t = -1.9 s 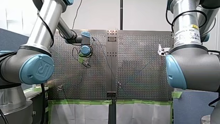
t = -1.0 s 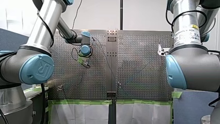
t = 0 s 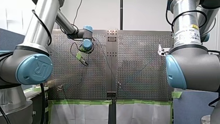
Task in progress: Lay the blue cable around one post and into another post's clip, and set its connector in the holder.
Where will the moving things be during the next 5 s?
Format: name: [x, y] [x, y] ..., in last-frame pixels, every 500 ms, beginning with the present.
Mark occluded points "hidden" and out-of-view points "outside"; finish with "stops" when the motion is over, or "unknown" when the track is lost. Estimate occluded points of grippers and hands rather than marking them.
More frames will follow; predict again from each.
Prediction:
robot's left gripper: [89, 51] [88, 46] [88, 40] [88, 39] [90, 36] [94, 36] [97, 34] [98, 33] [99, 33] [97, 33] [93, 33]

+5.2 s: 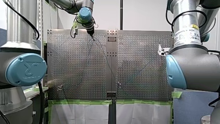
robot's left gripper: [92, 33] [92, 33] [90, 33] [90, 33] [90, 33] [90, 34] [91, 35] [94, 46] [93, 57] [91, 62] [90, 67]

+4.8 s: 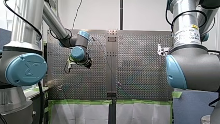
robot's left gripper: [90, 65] [88, 70] [85, 75] [84, 75] [86, 76] [88, 72] stops

